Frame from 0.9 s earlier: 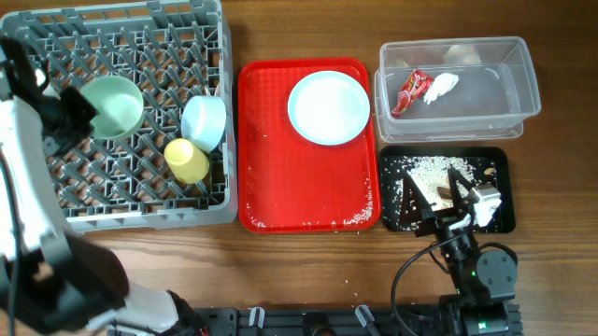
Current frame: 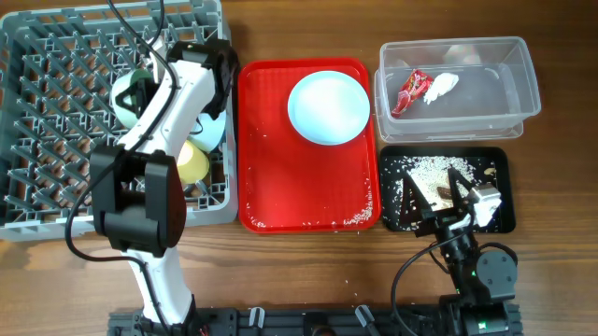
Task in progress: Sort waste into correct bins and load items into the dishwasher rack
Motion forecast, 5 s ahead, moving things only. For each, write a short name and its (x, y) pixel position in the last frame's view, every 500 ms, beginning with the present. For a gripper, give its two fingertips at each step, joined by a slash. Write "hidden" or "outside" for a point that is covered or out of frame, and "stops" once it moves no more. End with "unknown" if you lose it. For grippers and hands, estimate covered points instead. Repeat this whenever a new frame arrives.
pale green bowl: (133, 98) (136, 100) (139, 102) (149, 103) (165, 110) (175, 115) stops
light blue plate: (328, 107) (328, 107) (328, 107) (328, 107) (328, 107) (328, 115) (319, 134) (311, 150) (320, 161) (319, 162) (280, 139)
robot's left gripper: (120, 102)/(120, 102) (144, 104)/(146, 105) (116, 111)/(116, 111) (140, 109)/(142, 109) (192, 109)/(231, 105) (292, 121)/(307, 119) (260, 151)/(272, 150) (322, 144)/(342, 150) (326, 168)/(341, 175) (345, 177)/(365, 185) (316, 162)/(316, 162)

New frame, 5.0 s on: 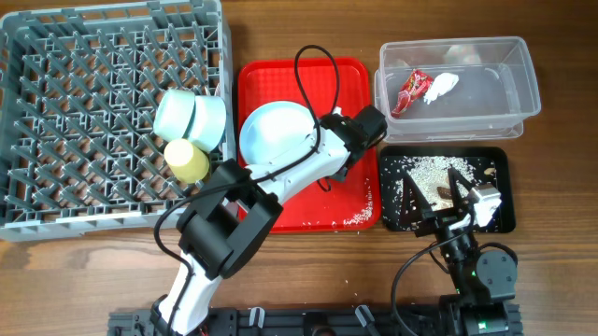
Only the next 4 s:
light blue plate: (280, 139) (277, 105) (136, 112) (143, 118) (123, 109) (111, 107) (104, 110) stops
robot's left gripper: (316, 162)/(316, 162) (315, 118)/(315, 118) (166, 93)/(166, 93) (152, 103)/(152, 103) (130, 100)/(153, 89) (166, 130)/(210, 128) (250, 105)/(294, 137) (217, 166)/(262, 195) (206, 177)/(251, 198)

